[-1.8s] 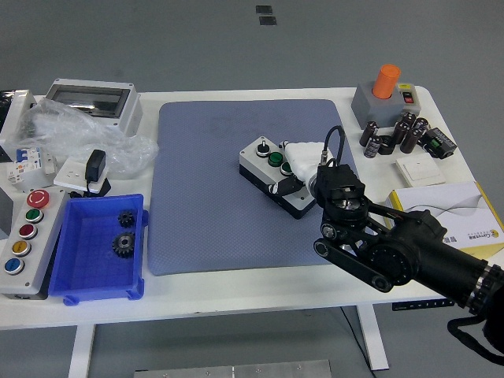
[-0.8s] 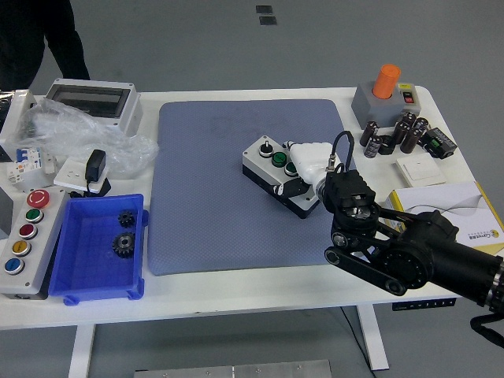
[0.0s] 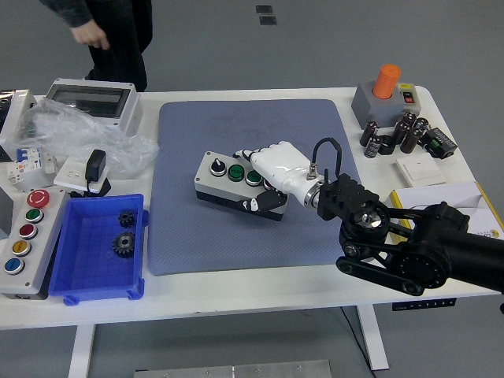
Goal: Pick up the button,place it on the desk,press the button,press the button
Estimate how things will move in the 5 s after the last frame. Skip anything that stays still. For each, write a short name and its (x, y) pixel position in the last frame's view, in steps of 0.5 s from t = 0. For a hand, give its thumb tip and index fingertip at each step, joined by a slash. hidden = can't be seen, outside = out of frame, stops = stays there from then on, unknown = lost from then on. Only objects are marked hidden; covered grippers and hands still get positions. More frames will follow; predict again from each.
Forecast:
gray four-button control box: (241, 185) (238, 190) (243, 196) (246, 195) (248, 195) (248, 191) stops
white and black robot hand: (239, 205)/(234, 155) (240, 209)/(223, 163) (245, 214)/(228, 170) (248, 212)/(232, 169) (249, 209)/(235, 169) (249, 203)/(237, 169) (250, 201)/(238, 169) (251, 207)/(238, 166) (249, 211)/(235, 156) (241, 208)/(230, 149) (233, 202)/(228, 143)
human hand on the left: (108, 43)/(105, 49) (228, 3)/(224, 8) (154, 52)/(150, 61) outside outside outside outside outside outside outside outside
human hand on the right: outside outside outside (207, 72)/(209, 78) (47, 34)/(39, 40) (37, 42)/(31, 51) (15, 55)/(9, 66) outside outside outside outside

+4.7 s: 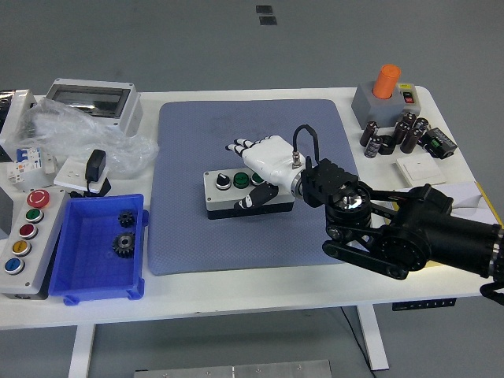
white and black robot hand: (235, 206)/(226, 147) (232, 198)/(229, 139) (245, 183)/(239, 126) (274, 185)/(268, 123) (295, 186)/(274, 149) (302, 196)/(278, 170) (300, 202)/(276, 177) (302, 202)/(276, 177) (290, 193)/(264, 168) (283, 189)/(262, 159) (282, 182)/(275, 147)

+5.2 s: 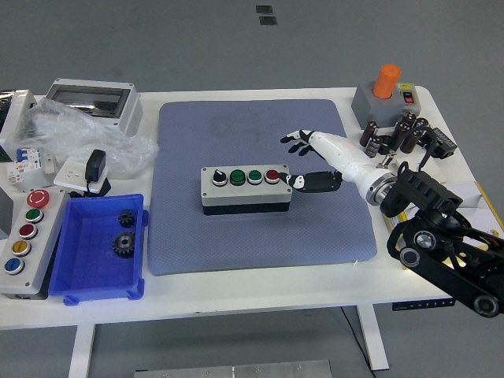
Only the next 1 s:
white and black robot hand: (280, 176)/(281, 141) (329, 141)/(330, 125) (368, 140)/(354, 113)

